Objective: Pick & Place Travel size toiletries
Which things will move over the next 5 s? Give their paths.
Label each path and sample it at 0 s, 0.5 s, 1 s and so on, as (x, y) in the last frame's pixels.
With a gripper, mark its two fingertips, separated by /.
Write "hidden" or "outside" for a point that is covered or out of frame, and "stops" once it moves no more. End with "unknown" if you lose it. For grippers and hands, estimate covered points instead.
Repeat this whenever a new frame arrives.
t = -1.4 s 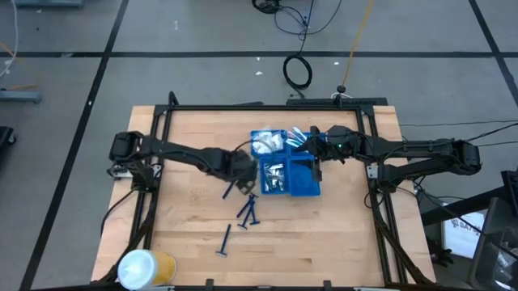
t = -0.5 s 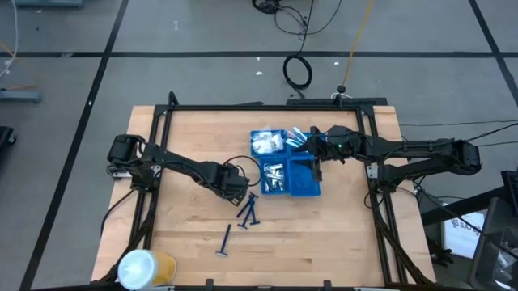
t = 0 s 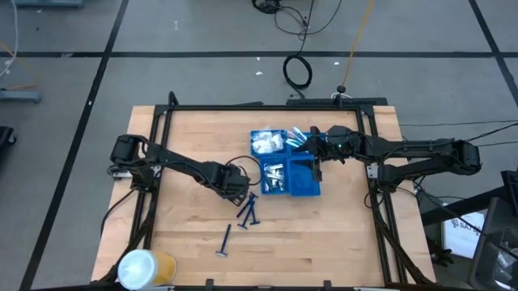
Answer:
blue disposable razor: hidden hidden hidden (266, 167) (275, 163) (277, 162) (289, 165) (304, 167) (312, 174) (312, 179) (312, 180)
robot's left gripper: (224, 185)/(233, 192) (221, 191)/(226, 194) (227, 188)/(227, 188) (264, 168)/(264, 168) (272, 163)/(272, 163) (273, 164)/(273, 165) (272, 163)/(273, 166) (257, 152)/(262, 162) (253, 148)/(259, 157) (253, 148)/(258, 158) (255, 158)/(260, 167)
robot's right gripper: (292, 160)/(292, 151) (292, 160)/(292, 151) (292, 160)/(292, 151) (283, 160)/(283, 151) (274, 168)/(273, 159) (274, 166)/(273, 160) (273, 165)/(273, 165) (293, 164)/(293, 163) (310, 175)/(310, 174) (309, 180)/(309, 174) (301, 177)/(300, 167)

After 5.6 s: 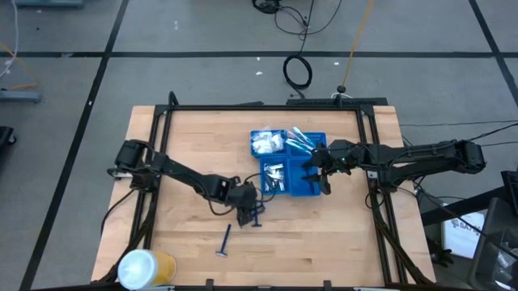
blue disposable razor: hidden (246, 205) hidden hidden hidden (250, 187) (270, 180) (278, 176) (283, 173) (290, 172) (303, 172)
robot's left gripper: (245, 199)/(248, 208) (242, 198)/(246, 208) (242, 199)/(245, 209) (234, 202)/(238, 211) (231, 202)/(231, 203) (248, 182)/(248, 183) (281, 178)/(281, 179) (284, 174)/(284, 175) (284, 174)/(284, 176) (275, 163)/(278, 172) (256, 163)/(262, 174)
robot's right gripper: (300, 176)/(300, 167) (300, 176)/(300, 167) (301, 176)/(300, 167) (301, 176)/(300, 167) (301, 176)/(300, 167) (294, 173)/(294, 163) (288, 177)/(286, 167) (284, 178)/(283, 167) (284, 173)/(283, 172) (284, 168)/(284, 168) (304, 175)/(304, 174)

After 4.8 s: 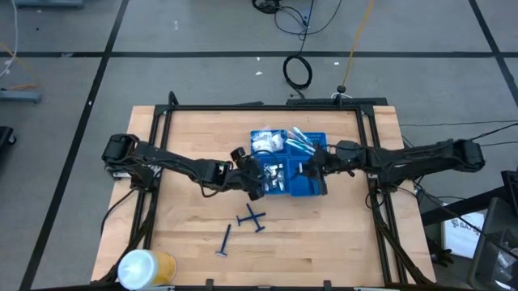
blue disposable razor: (255, 218) (255, 218) (255, 218) (255, 218) (255, 218) (255, 218) (255, 218) (256, 218) (262, 214) (266, 211) (278, 191)
robot's left gripper: (261, 162)/(266, 174) (256, 165)/(261, 174) (256, 165)/(261, 174) (256, 165)/(261, 174) (256, 165)/(261, 174) (258, 183)/(260, 193) (256, 205)/(253, 215) (254, 203)/(251, 213) (251, 208)/(250, 210) (247, 211)/(246, 212) (277, 184)/(277, 185)
robot's right gripper: (294, 170)/(294, 170) (308, 178)/(308, 177) (310, 179)/(309, 177) (308, 182)/(307, 173) (307, 173)/(309, 163) (306, 173)/(308, 163) (306, 173)/(308, 163) (305, 172)/(307, 163) (305, 172)/(307, 163) (305, 172)/(306, 163) (296, 171)/(297, 161)

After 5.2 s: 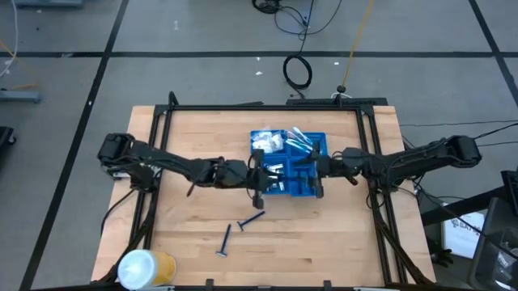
blue disposable razor: (284, 179) (289, 174) (292, 174) (293, 176) (300, 174) (308, 177) stops
robot's left gripper: (284, 177)/(284, 178) (290, 173)/(290, 173) (290, 173)/(290, 174) (290, 175)/(290, 179) (281, 157)/(285, 169) (244, 148)/(251, 159) (242, 154)/(248, 163) (248, 188)/(252, 198) (248, 216)/(250, 226) (241, 207)/(245, 217) (226, 200)/(231, 209)
robot's right gripper: (292, 175)/(292, 163) (292, 180)/(291, 168) (292, 177)/(292, 170) (292, 175)/(292, 174) (291, 170)/(291, 170) (303, 179)/(303, 178) (304, 182)/(304, 176) stops

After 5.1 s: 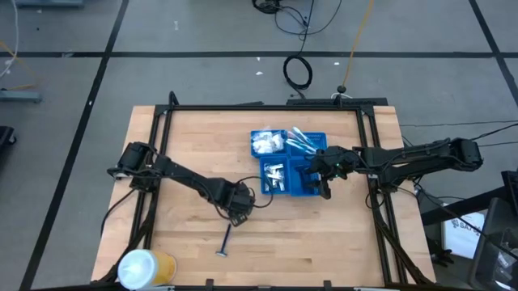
blue disposable razor: hidden hidden (248, 198) (267, 182) (287, 175) (291, 171) (292, 172) (294, 173) (301, 173) (305, 174) (304, 176)
robot's left gripper: (226, 201)/(231, 210) (232, 208)/(232, 208) (244, 200)/(244, 200) (271, 180)/(271, 181) (289, 176)/(289, 176) (292, 174)/(292, 174) (292, 174)/(292, 175) (281, 163)/(284, 177) (238, 157)/(247, 169) (230, 167)/(237, 176) (231, 169)/(238, 177)
robot's right gripper: (302, 183)/(302, 174) (302, 183)/(302, 174) (302, 183)/(301, 173) (291, 175)/(290, 165) (294, 180)/(292, 169) (291, 181)/(289, 170) (290, 173)/(290, 173) (290, 172)/(290, 172) (298, 167)/(298, 166) (305, 177)/(305, 176) (305, 182)/(306, 175)

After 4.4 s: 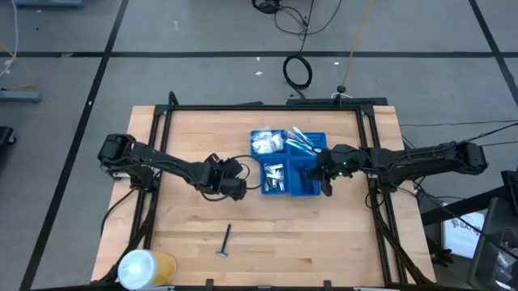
blue disposable razor: (225, 241) (225, 241) (225, 241) (225, 241) (220, 230) (205, 217) hidden hidden hidden hidden hidden
robot's left gripper: (231, 166)/(239, 176) (231, 168)/(238, 176) (231, 189)/(237, 198) (229, 236)/(234, 245) (222, 228)/(226, 238) (212, 193)/(215, 204) (193, 211)/(197, 221) (189, 211)/(192, 219) (193, 210)/(193, 211) (193, 206)/(197, 212) (196, 216)/(203, 222)

